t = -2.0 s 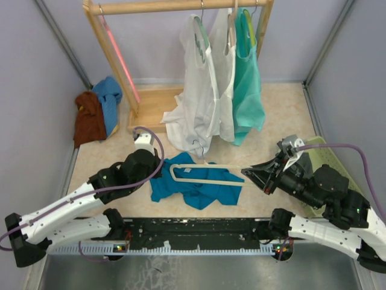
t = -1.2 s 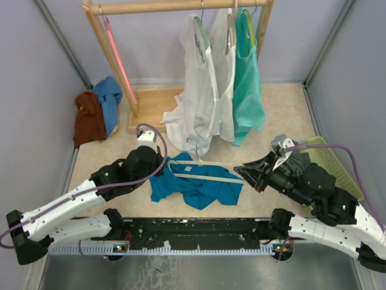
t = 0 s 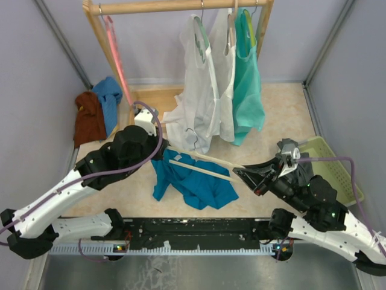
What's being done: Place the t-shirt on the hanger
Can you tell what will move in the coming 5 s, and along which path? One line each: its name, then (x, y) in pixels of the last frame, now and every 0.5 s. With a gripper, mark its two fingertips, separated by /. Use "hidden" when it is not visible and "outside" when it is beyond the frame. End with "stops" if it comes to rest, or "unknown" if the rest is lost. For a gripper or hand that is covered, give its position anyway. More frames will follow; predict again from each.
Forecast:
blue t-shirt: (192, 179) (191, 178) (190, 177) (180, 169) (177, 167) (181, 179) (178, 182) (175, 186) stops
cream hanger: (203, 164) (205, 166) (205, 165) (198, 156) (211, 153) (215, 165) (209, 175) (204, 183) (200, 185) (198, 182) (196, 178)
robot's left gripper: (168, 141)/(168, 141) (167, 139)/(167, 139) (169, 138)/(169, 138) (171, 127)/(171, 127) (175, 123)/(175, 123) (180, 144)/(180, 144) (182, 146)/(182, 146) (192, 160)/(195, 163) (192, 160)/(196, 163) (199, 162)/(202, 165) (198, 157)/(198, 157)
robot's right gripper: (234, 167)/(234, 167) (238, 174)/(238, 174) (239, 176)/(239, 176) (231, 173)/(232, 172) (266, 153)/(266, 153) (247, 171)/(247, 171) (242, 178)/(242, 178) (234, 187)/(234, 187) (231, 186)/(231, 186) (228, 181)/(228, 181) (223, 185)/(229, 177)

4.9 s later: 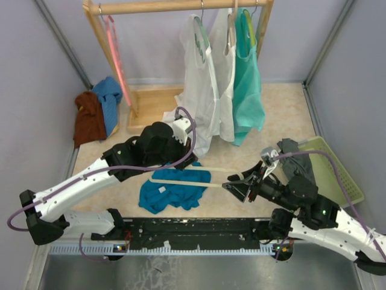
cream hanger: (197, 176) (195, 187) (200, 193) (201, 191) (205, 186) (221, 181) (224, 181) (226, 182) (227, 182) (226, 183) (221, 190)
robot's left gripper: (197, 158)/(197, 158) (201, 169)/(201, 169) (207, 174)/(207, 174) (208, 173)/(208, 173) (197, 154)/(208, 165) (157, 162)/(169, 165) (148, 195)/(158, 193) (140, 205)/(153, 198) (138, 201)/(146, 196) (143, 201)/(143, 201) (156, 171)/(156, 171)
robot's right gripper: (222, 183)/(227, 177) (235, 181)/(245, 167) (209, 190)/(218, 179) (206, 190)/(209, 186) (211, 185)/(211, 185) (230, 183)/(230, 183) (232, 183)/(232, 183) (234, 183)/(234, 183) (235, 185)/(235, 185) (235, 185)/(235, 185) (229, 191)/(229, 191)

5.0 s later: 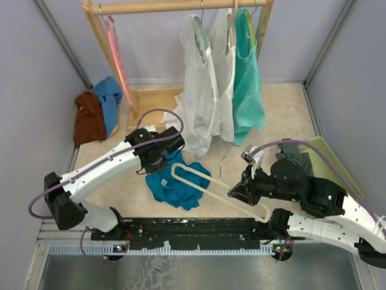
blue t-shirt: (178, 181) (179, 180) (181, 181) (182, 180) (182, 180) (181, 176) (180, 171) (178, 159) (180, 159) (183, 164) (184, 168)
cream hanger: (220, 191) (212, 191) (206, 184) (208, 181) (208, 182) (209, 178) (205, 166) (204, 156) (202, 160) (211, 166) (213, 174)
robot's left gripper: (157, 169)/(157, 169) (158, 159)/(158, 159) (158, 154)/(158, 154) (161, 151)/(161, 151) (164, 148)/(164, 148) (171, 139)/(171, 139) (178, 125)/(178, 125) (193, 117)/(193, 117) (204, 120)/(204, 120) (202, 123)/(202, 123) (218, 147)/(218, 147)
robot's right gripper: (228, 192)/(228, 192) (219, 192)/(219, 192) (213, 185)/(213, 185) (215, 182)/(215, 182) (217, 183)/(217, 183) (214, 180)/(214, 180) (215, 171)/(215, 171) (209, 160)/(209, 160) (209, 170)/(209, 170) (220, 179)/(220, 179) (217, 178)/(217, 178)

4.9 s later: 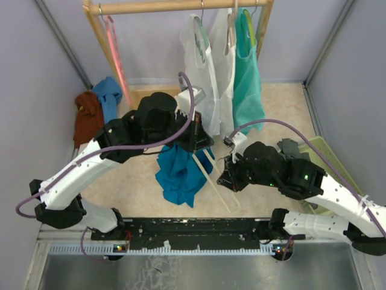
blue t-shirt: (183, 170) (191, 153) (196, 140) (199, 140) (200, 152) (199, 168) (199, 175) (197, 169) (192, 171) (190, 175) (204, 164)
cream hanger: (212, 175) (220, 164) (233, 159) (241, 160) (246, 168) (250, 177) (253, 182) (250, 179) (242, 183) (235, 187) (250, 182)
robot's left gripper: (215, 143)/(215, 143) (237, 167)/(237, 167) (240, 186)/(243, 192) (223, 165)/(227, 177) (154, 146)/(165, 153) (151, 156)/(156, 168) (164, 163)/(166, 177) (161, 160)/(161, 160) (166, 137)/(166, 137) (186, 127)/(186, 127) (182, 132)/(182, 132)
robot's right gripper: (218, 180)/(218, 180) (226, 174)/(226, 174) (232, 163)/(232, 163) (244, 161)/(244, 161) (253, 165)/(253, 165) (271, 176)/(271, 176) (262, 186)/(262, 186) (258, 180)/(258, 180) (253, 179)/(253, 179) (239, 190)/(239, 190) (263, 186)/(263, 186)

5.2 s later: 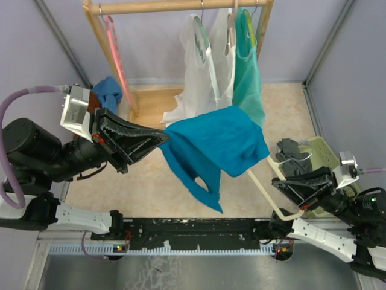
blue t-shirt: (215, 148) (190, 164) (195, 154) (194, 157) (193, 161) (191, 156) (194, 147) (196, 149) (194, 151) (193, 154) (191, 162)
cream hanger: (265, 173) (244, 179) (239, 175) (244, 174) (248, 173) (233, 173) (246, 168) (243, 167) (237, 166) (233, 165) (234, 171)
robot's left gripper: (171, 134)/(171, 134) (167, 124)/(167, 124) (161, 114)/(161, 114) (169, 110)/(169, 110) (182, 112)/(182, 112) (176, 112)/(176, 112) (156, 105)/(160, 108) (153, 97)/(168, 102) (171, 120)/(196, 137) (159, 102)/(183, 118) (172, 124)/(185, 143)
robot's right gripper: (273, 179)/(273, 179) (252, 181)/(252, 181) (248, 178)/(248, 178) (279, 173)/(279, 173) (258, 177)/(258, 177) (239, 174)/(239, 174) (254, 171)/(254, 171) (244, 165)/(244, 165) (242, 158)/(242, 158) (238, 166)/(238, 166) (240, 172)/(240, 172)

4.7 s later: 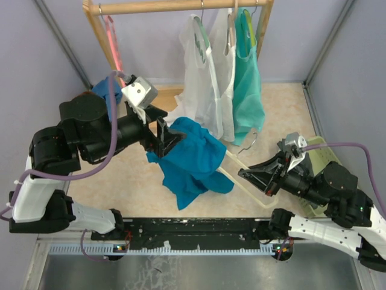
blue t-shirt: (191, 160) (191, 163) (191, 164) (184, 158) (188, 152) (199, 144) (197, 143) (193, 145) (199, 147) (184, 161) (190, 152)
cream hanger: (233, 169) (236, 173) (237, 175) (237, 172) (238, 168) (242, 165) (243, 163) (244, 161) (249, 161) (218, 167) (239, 169)
robot's left gripper: (168, 114)/(187, 133) (173, 128)/(184, 144) (180, 138)/(180, 138) (164, 113)/(164, 113) (175, 100)/(175, 100) (170, 96)/(170, 96) (166, 95)/(166, 95) (170, 96)/(170, 96) stops
robot's right gripper: (238, 170)/(238, 170) (241, 174)/(241, 174) (244, 175)/(244, 175) (247, 174)/(247, 173) (244, 179)/(244, 179) (258, 175)/(258, 175) (238, 169)/(239, 169) (253, 169)/(253, 169) (261, 171)/(261, 171) (225, 173)/(225, 173) (248, 176)/(248, 176)

